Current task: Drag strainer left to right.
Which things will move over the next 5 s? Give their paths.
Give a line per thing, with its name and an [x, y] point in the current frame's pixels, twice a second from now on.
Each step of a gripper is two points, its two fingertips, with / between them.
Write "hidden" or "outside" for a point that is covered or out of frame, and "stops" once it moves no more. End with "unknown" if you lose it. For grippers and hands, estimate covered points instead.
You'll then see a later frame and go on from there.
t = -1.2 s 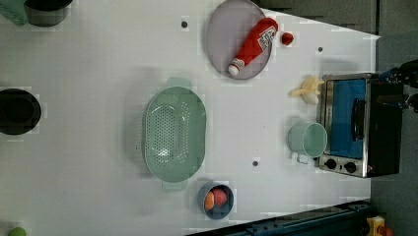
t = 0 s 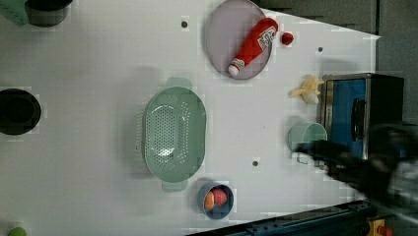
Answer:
green oval strainer: [174, 134] [174, 134] [174, 134] [175, 134] [179, 136] [189, 136] [208, 135] [226, 134] [244, 132] [262, 130] [278, 128]
black robot gripper: [295, 149]/[325, 173] [213, 145]/[235, 174] [180, 131]/[190, 165] [175, 131]/[181, 163] [181, 129]/[186, 159] [192, 126]/[196, 155] [211, 123]/[214, 151] [230, 120]/[231, 148] [248, 118]/[249, 146] [266, 117]/[267, 143] [283, 116]/[284, 141]

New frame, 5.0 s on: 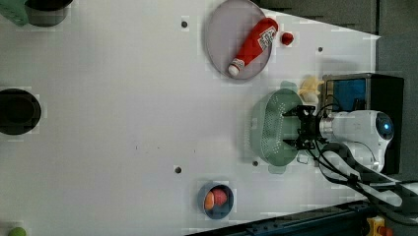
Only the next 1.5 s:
black robot gripper: [283, 115]/[283, 140] [285, 125]/[293, 149] [336, 112]/[344, 144] outside

